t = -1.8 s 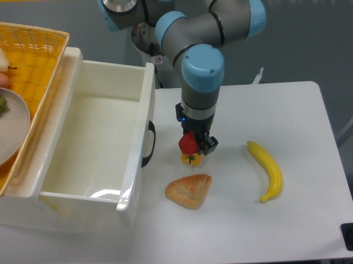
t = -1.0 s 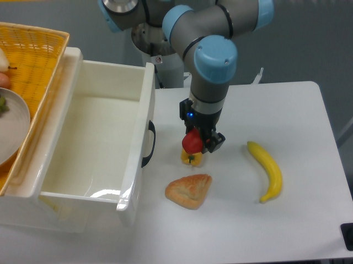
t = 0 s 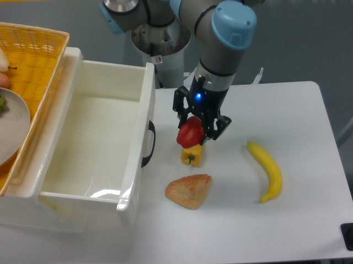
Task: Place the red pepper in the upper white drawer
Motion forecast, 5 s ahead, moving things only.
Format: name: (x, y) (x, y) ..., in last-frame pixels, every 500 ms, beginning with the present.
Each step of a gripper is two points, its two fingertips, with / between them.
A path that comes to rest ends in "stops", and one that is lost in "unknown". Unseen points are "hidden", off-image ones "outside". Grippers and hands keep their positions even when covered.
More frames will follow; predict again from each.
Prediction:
red bell pepper: (190, 132) (173, 125) (153, 117) (129, 113) (112, 116) (104, 118) (96, 121) (94, 124) (92, 127) (92, 129) (91, 131)
gripper: (197, 141)/(182, 130) (182, 137)/(165, 127) (161, 126)/(143, 115) (132, 123)/(116, 111) (117, 125)/(103, 112) (113, 126)/(99, 113) (102, 131)/(89, 117) (99, 135)/(86, 120) (99, 137)/(87, 123) (98, 138)/(86, 124) (98, 140)/(86, 125)

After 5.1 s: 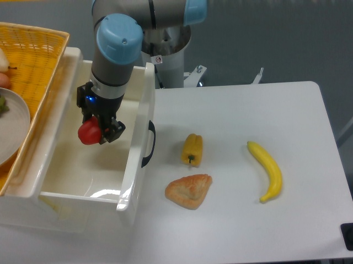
red bell pepper: (91, 131) (89, 131) (86, 132) (84, 133) (83, 134) (82, 134) (83, 135) (83, 135) (89, 145) (93, 150) (92, 150)
gripper: (98, 140)/(86, 126) (97, 140)/(86, 126) (94, 140)/(83, 126) (93, 141)/(82, 127) (90, 142)/(80, 128) (91, 143)/(79, 128) (91, 143)/(80, 127) (91, 144)/(80, 128) (94, 146)/(77, 123) (94, 146)/(77, 123) (100, 148)/(82, 125)

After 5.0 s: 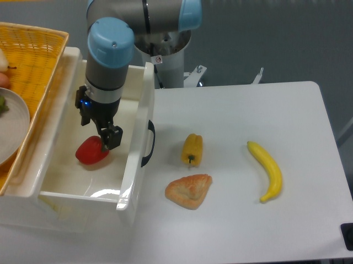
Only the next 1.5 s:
gripper: (100, 148)/(82, 125) (115, 147)/(95, 124) (128, 138)/(105, 116) (158, 138)/(129, 117)

